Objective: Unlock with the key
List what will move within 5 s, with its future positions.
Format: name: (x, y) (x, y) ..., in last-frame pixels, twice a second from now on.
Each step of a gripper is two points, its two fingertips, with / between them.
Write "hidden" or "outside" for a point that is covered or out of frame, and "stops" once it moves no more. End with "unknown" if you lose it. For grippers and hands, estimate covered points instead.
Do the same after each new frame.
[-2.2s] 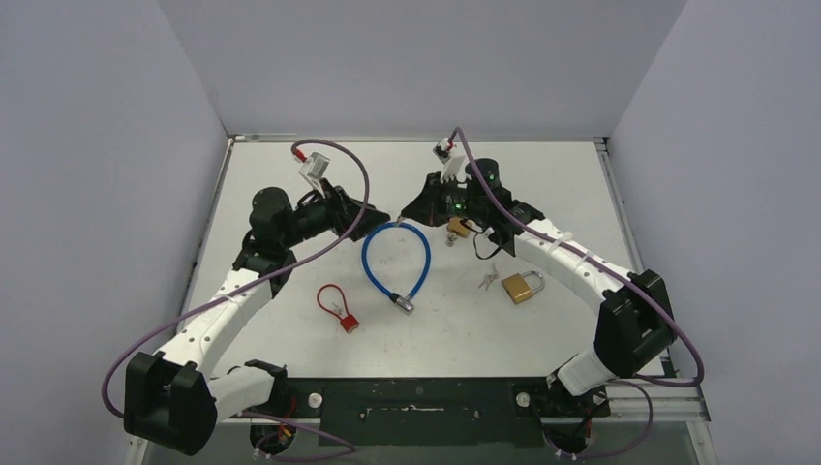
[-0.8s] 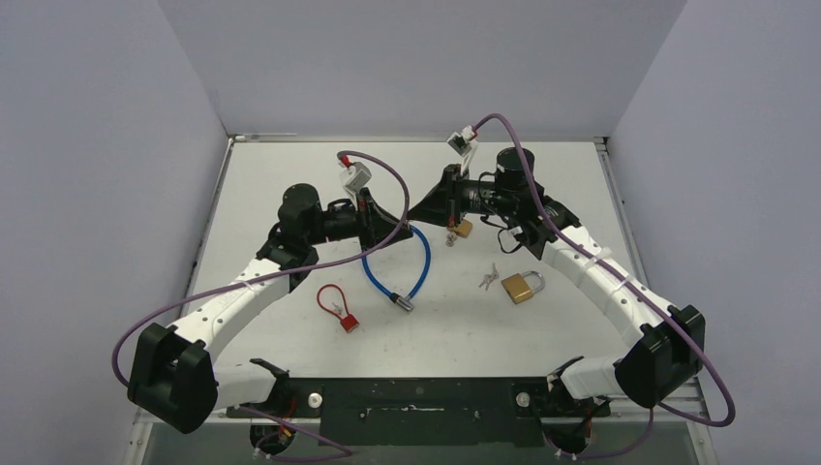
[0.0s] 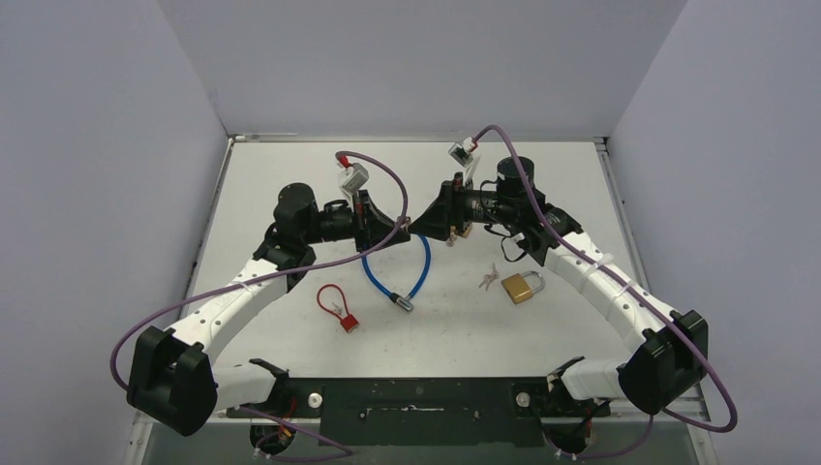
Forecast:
small silver keys on a ring: (407, 227) (406, 230) (407, 230) (410, 229) (413, 228) (417, 232) (423, 252) (422, 243) (422, 235) stops
robot's left gripper: (410, 233)/(410, 235) (412, 238)/(412, 240) (413, 237)/(413, 239) (407, 230)/(408, 232) (394, 218)/(402, 229) (380, 226)/(395, 222) (406, 260)/(414, 252) (418, 246)/(420, 240) (421, 243)/(421, 238) stops
robot's right gripper: (409, 228)/(419, 219) (408, 228)/(410, 224) (408, 228)/(409, 226) (415, 223)/(416, 221) (415, 221)/(416, 220) (419, 224)/(421, 226) (426, 249)/(427, 252) (423, 235)/(424, 237) (423, 231)/(424, 234) (423, 233)/(424, 235) (425, 229)/(429, 240)

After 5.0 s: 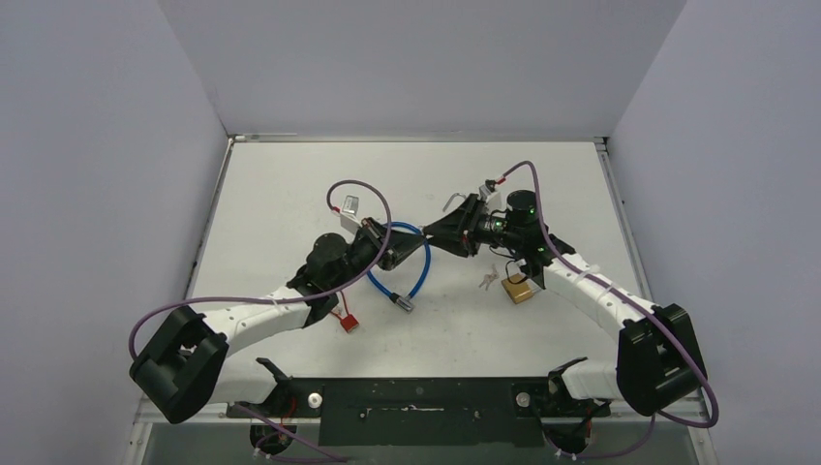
small silver keys on a ring: (423, 235) (412, 281) (399, 300) (412, 304) (412, 304) (414, 303) (414, 305) (425, 285) (442, 261) (451, 263) (458, 269)
robot's left gripper: (424, 237)/(425, 236) (396, 292)/(399, 292) (394, 296)/(397, 297) (405, 300)/(406, 302) (406, 304)/(407, 305) (407, 301)/(408, 303) (408, 300)/(409, 302) (398, 278)/(410, 289) (339, 247)/(367, 240) (368, 293)/(394, 281) (380, 306)/(404, 293)
robot's right gripper: (425, 229)/(429, 239) (446, 226)/(466, 236) (421, 277)/(433, 265) (420, 300)/(419, 272) (415, 301)/(415, 285) (412, 295)/(412, 290) (413, 301)/(413, 297) (416, 286)/(416, 283) (442, 253)/(444, 252) (460, 257)/(463, 257) (469, 268)/(472, 268)

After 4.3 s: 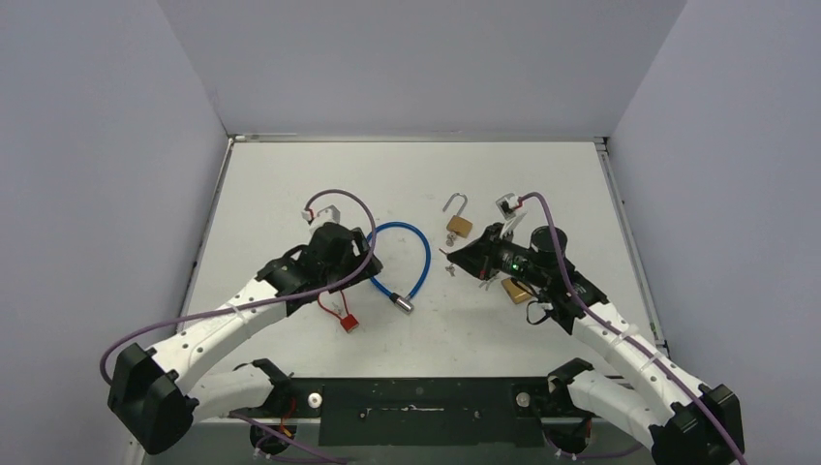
blue cable lock: (396, 266) (396, 266) (396, 266) (399, 265) (408, 257) (397, 228) (403, 216) (403, 210) stops
small silver keys on a ring: (448, 261) (455, 267) (462, 273) (469, 278) (465, 284) (433, 290) (414, 277) (410, 269) (408, 262) stops
robot's left gripper: (352, 276)/(380, 265) (378, 305)/(403, 292) (383, 301)/(406, 289) (383, 298)/(395, 291) (386, 284)/(390, 282) (373, 245)/(376, 242) (380, 237)/(382, 234) (383, 229)/(385, 225) stops
robot's right gripper: (449, 255)/(451, 254) (468, 263)/(470, 263) (469, 270)/(472, 271) (470, 273)/(473, 273) (471, 276)/(474, 276) (433, 285)/(435, 284) (413, 270)/(415, 270) (409, 263)/(412, 263) (408, 257)/(410, 257) stops

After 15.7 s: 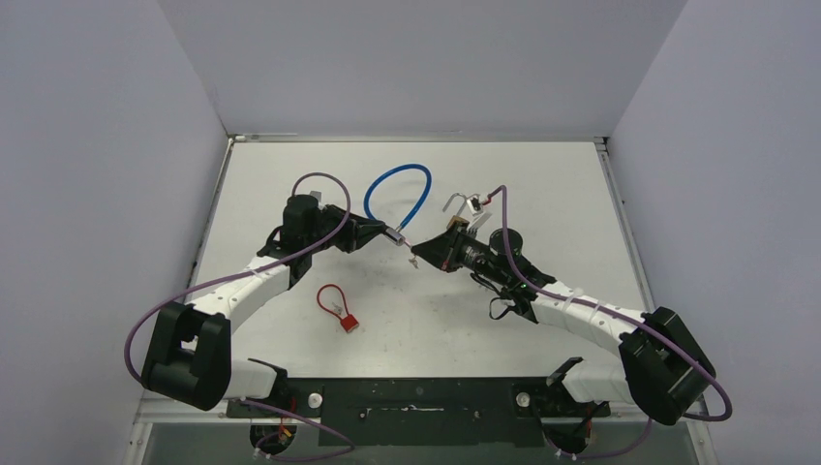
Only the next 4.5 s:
blue cable lock: (396, 204) (396, 204) (394, 203) (388, 197) (376, 189) (378, 189) (371, 190) (377, 190) (403, 194) (402, 190)
small silver keys on a ring: (412, 256) (409, 254) (407, 253) (404, 249) (399, 242) (396, 241) (393, 239) (396, 239) (414, 247) (413, 245)
robot's right gripper: (414, 247)/(415, 247) (411, 246)/(412, 246) (408, 246)/(410, 246) (406, 241)/(408, 242) (399, 232)/(402, 233) (395, 234)/(398, 234) (391, 232)/(394, 233) (392, 230)/(396, 230) (413, 218)/(427, 217) (416, 232)/(424, 232)

